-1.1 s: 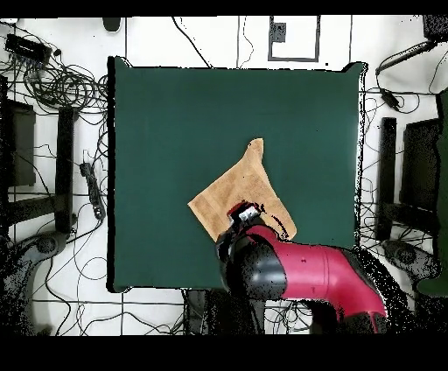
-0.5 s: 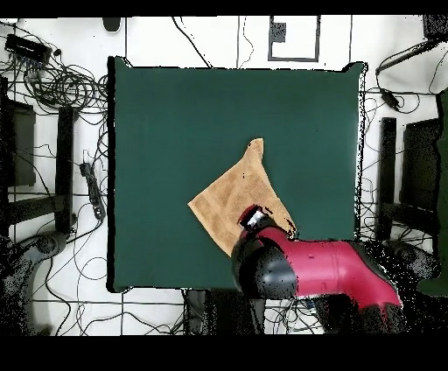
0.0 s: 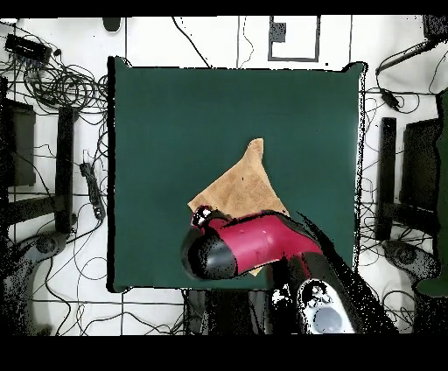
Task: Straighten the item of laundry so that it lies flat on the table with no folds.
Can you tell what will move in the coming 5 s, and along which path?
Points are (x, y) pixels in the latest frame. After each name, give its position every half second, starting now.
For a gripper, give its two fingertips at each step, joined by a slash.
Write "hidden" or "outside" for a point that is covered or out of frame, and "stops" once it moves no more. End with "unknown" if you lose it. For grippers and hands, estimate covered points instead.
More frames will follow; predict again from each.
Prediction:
tan towel: (245, 209) (245, 209) (245, 209) (245, 209) (245, 209) (244, 209) (243, 209) (242, 209) (241, 209) (237, 208) (230, 208)
gripper: (216, 210)/(229, 216) (184, 212)/(197, 216) (187, 205)/(200, 210) (188, 195)/(200, 200) (187, 192)/(199, 198) (188, 191)/(198, 198) (192, 193)/(195, 195) (191, 194)/(191, 195) (190, 195)/(190, 195) (188, 195)/(188, 195) (176, 198)/(176, 198)

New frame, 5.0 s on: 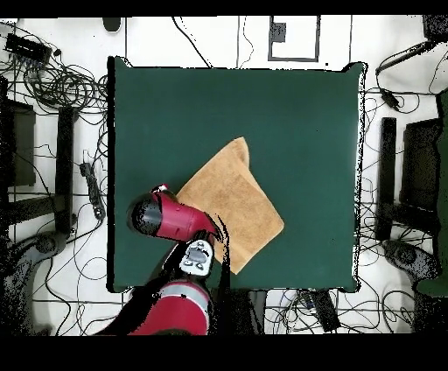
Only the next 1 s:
tan towel: (230, 208) (205, 210) (199, 211)
gripper: (172, 199)/(172, 199) (146, 207)/(146, 207) (142, 206)/(145, 211)

